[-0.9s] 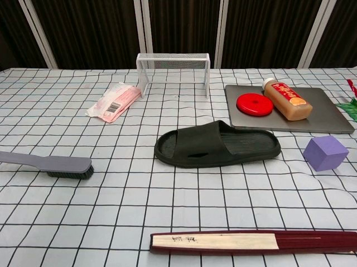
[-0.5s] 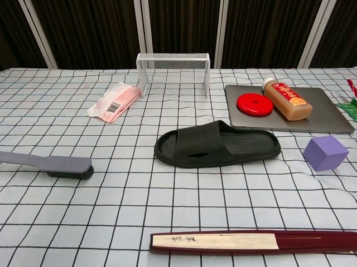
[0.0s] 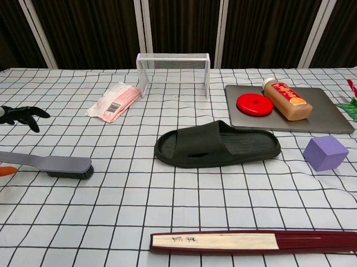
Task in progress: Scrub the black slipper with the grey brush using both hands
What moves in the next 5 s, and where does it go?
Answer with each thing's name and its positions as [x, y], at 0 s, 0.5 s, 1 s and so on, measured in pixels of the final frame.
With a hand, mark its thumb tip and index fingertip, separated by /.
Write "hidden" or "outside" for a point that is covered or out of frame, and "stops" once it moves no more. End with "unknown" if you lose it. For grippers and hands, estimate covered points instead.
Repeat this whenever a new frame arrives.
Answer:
grey brush: [47, 165] [47, 165] [47, 165] [47, 166] [44, 167] [45, 170] [49, 145] [77, 106] [115, 104] [143, 107] [161, 115]
black slipper: [218, 145] [218, 145] [218, 145] [218, 145] [218, 145] [218, 145] [218, 145] [218, 145] [218, 145] [215, 144] [212, 141]
left robot hand: [17, 170]/[50, 116] [49, 175]/[76, 141] [60, 177]/[84, 151] [64, 179]/[85, 157] [63, 181]/[78, 164] [68, 182]/[80, 164] [73, 154]/[85, 135] [104, 112]/[115, 95] [142, 108]/[150, 93] [171, 110]/[177, 97] [188, 117]/[193, 105]
right robot hand: outside outside outside outside outside outside outside [335, 154]/[293, 117] [279, 168]/[240, 134] [238, 176]/[204, 144] [228, 179]/[198, 146]

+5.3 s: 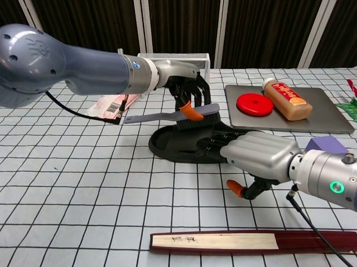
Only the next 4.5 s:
grey brush: [176, 116] [167, 122] [147, 125] [173, 125] [168, 126] [147, 124] [126, 115] [71, 123] [45, 144] [64, 153]
left robot hand: [203, 118]/[208, 105] [193, 126]/[199, 113] [173, 129]/[180, 116] [201, 127]/[206, 114] [196, 129]/[202, 115] [173, 128]/[180, 113] [152, 118]/[161, 102] [94, 128]/[106, 112] [66, 152]/[80, 135] [71, 161]/[103, 125]
right robot hand: [228, 182]/[197, 149] [226, 182]/[196, 149] [226, 184]/[196, 151] [227, 186]/[197, 153] [229, 185]/[199, 153] [235, 179]/[204, 148] [269, 161]/[233, 127] [328, 139]/[299, 104] [356, 132]/[335, 98] [356, 131]/[340, 97]

